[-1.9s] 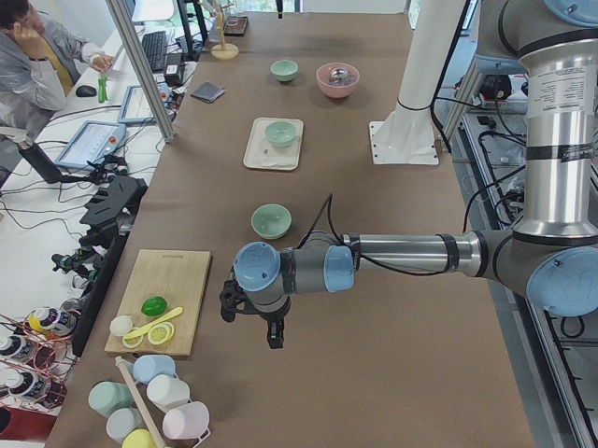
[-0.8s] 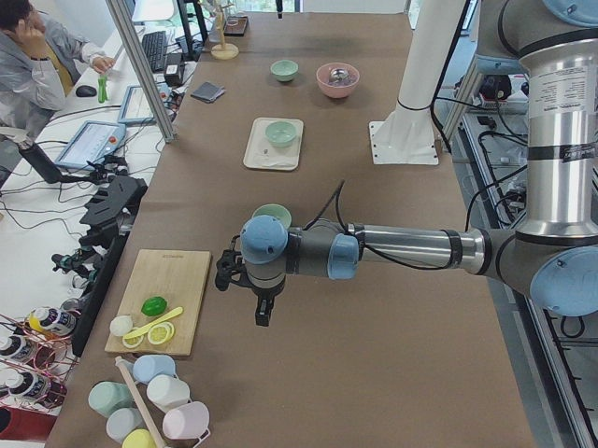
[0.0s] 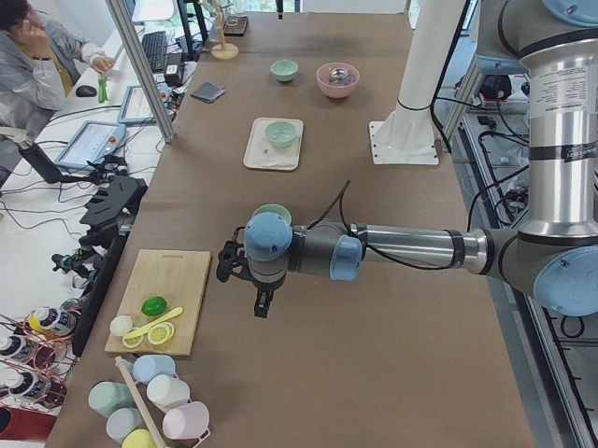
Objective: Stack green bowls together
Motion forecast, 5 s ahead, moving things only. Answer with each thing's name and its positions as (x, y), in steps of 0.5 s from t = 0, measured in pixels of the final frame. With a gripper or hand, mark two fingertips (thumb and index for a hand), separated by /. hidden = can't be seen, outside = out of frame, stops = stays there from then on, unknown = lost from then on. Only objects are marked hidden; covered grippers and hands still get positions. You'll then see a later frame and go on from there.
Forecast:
green bowl: (284, 71) (284, 71) (284, 71) (284, 71) (284, 71) (284, 71) (284, 71) (277, 71) (271, 75) (273, 88) (276, 100)
robot's left gripper: (264, 310)/(273, 276) (266, 300)/(275, 267) (266, 298)/(275, 264) (266, 297)/(275, 264) (265, 296)/(274, 263) (266, 294)/(275, 261) (266, 295)/(275, 262) (267, 284)/(273, 253) (267, 261)/(272, 236) (275, 245)/(278, 225) (274, 240)/(275, 229)
robot's right gripper: (282, 23)/(280, 16) (281, 28)/(279, 22) (282, 47)/(281, 40) (283, 59)/(282, 53) (281, 61)/(281, 56) (280, 66)/(280, 61) (283, 70)/(283, 66) (284, 69)/(284, 69) (271, 76)/(271, 76) (276, 94)/(276, 94) (281, 105)/(281, 105)

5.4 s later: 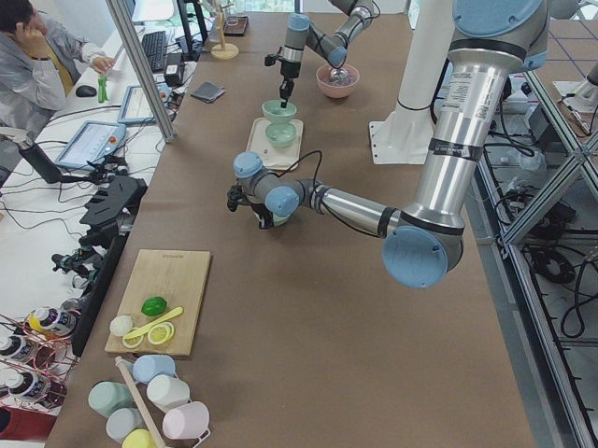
green bowl: (278, 111) (278, 117) (280, 129) (280, 132) (280, 132) (280, 132) hidden (280, 132) stops
green bowl: (272, 211) hidden (278, 132) (279, 131) (280, 130) (280, 129) hidden (280, 129) stops
hand on the left: (16, 34)/(20, 23) (16, 34)/(20, 23) (16, 34)/(20, 23) (20, 34)/(25, 22) (26, 34)/(32, 21) (31, 33)/(37, 21) (33, 33)/(39, 21) (22, 28)/(25, 16) (18, 26)/(21, 13) stops
robot's left gripper: (271, 226)/(272, 225) (269, 193)/(269, 192) (281, 151)/(281, 150) (289, 131)/(289, 130) (287, 129)/(287, 128) (283, 137)/(282, 129) (272, 150)/(271, 129) (260, 220)/(267, 195) (253, 299)/(269, 273) (268, 344)/(284, 315) (255, 329)/(269, 298)
robot's right gripper: (283, 110)/(283, 110) (281, 116)/(281, 115) (279, 118)/(282, 115) (270, 96)/(277, 91) (272, 66)/(277, 62) (277, 53)/(280, 48) (280, 45)/(282, 41) (286, 31)/(285, 25) (289, 21)/(287, 14) stops

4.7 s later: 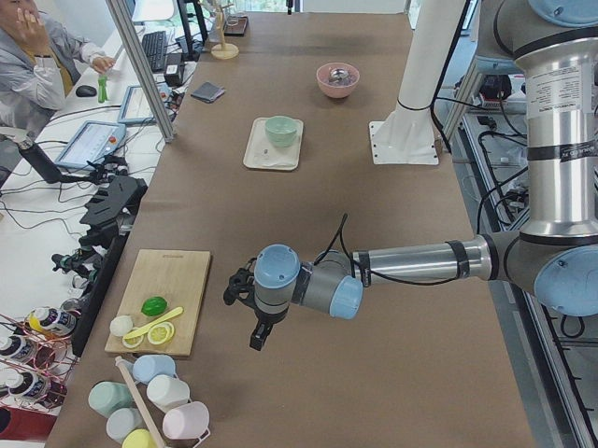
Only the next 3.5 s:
hand on the left: (18, 24)/(20, 9) (17, 25)/(22, 10) (16, 26)/(24, 11) (18, 27)/(26, 12) (26, 28)/(32, 15) (32, 29)/(36, 18) (32, 30)/(39, 19) (33, 31)/(41, 20)
robot's left gripper: (260, 342)/(276, 312) (255, 320)/(269, 289) (263, 320)/(276, 288) (266, 319)/(278, 287) stops

